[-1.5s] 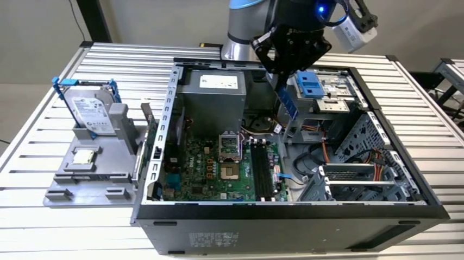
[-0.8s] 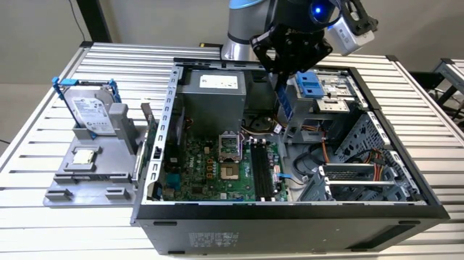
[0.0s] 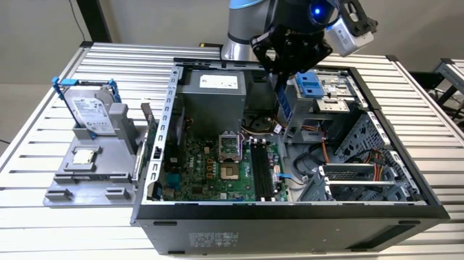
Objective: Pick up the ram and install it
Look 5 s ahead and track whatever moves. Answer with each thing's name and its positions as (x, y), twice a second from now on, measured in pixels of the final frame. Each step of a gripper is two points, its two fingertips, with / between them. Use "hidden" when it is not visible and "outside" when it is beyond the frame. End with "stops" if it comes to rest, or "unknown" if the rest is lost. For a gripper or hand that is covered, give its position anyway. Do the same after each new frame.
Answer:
blue RAM stick: (283, 102) (284, 105) (284, 108) (284, 111) (285, 114) (286, 117) (286, 119) (287, 122) (286, 125) (285, 127) (284, 129)
gripper: (277, 88)/(277, 88) (278, 91)/(278, 91) (278, 96)/(278, 96) (279, 100)/(279, 100) (281, 104)/(281, 104) (282, 107)/(282, 107) (282, 109)/(282, 109) (282, 109)/(282, 109) (282, 109)/(282, 109) (282, 110)/(282, 110) (281, 114)/(281, 114)

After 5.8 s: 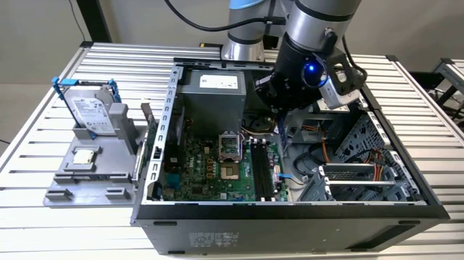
blue RAM stick: (282, 133) (281, 137) (280, 141) (278, 146) (277, 150) (277, 153) (276, 155) (275, 158) (275, 160) (274, 163) (274, 165)
gripper: (278, 119)/(278, 119) (277, 124)/(277, 124) (277, 131)/(277, 131) (276, 135)/(276, 135) (276, 137)/(276, 137) (275, 139)/(275, 139) (274, 143)/(274, 143) (274, 146)/(274, 146) (274, 148)/(274, 148) (273, 151)/(273, 151) (272, 153)/(272, 153)

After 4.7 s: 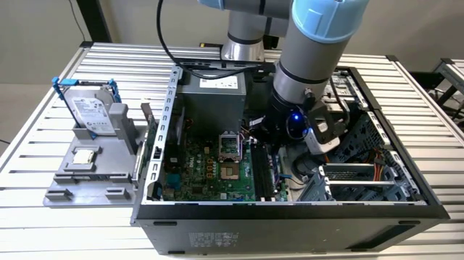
gripper: (272, 152)/(272, 152) (272, 153)/(272, 153) (271, 154)/(271, 154) (270, 155)/(270, 155) (270, 157)/(270, 157) stops

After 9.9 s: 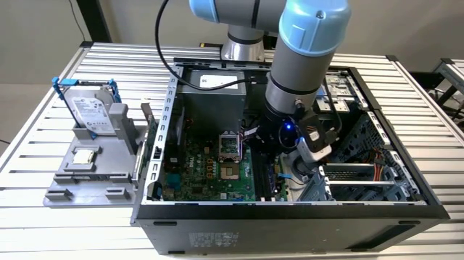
gripper: (268, 160)/(268, 160) (268, 162)/(268, 162) (268, 162)/(268, 162) (268, 162)/(268, 162) (288, 159)/(249, 159) (289, 157)/(250, 157) (292, 151)/(251, 151) (275, 152)/(267, 152) (271, 152)/(271, 152) stops

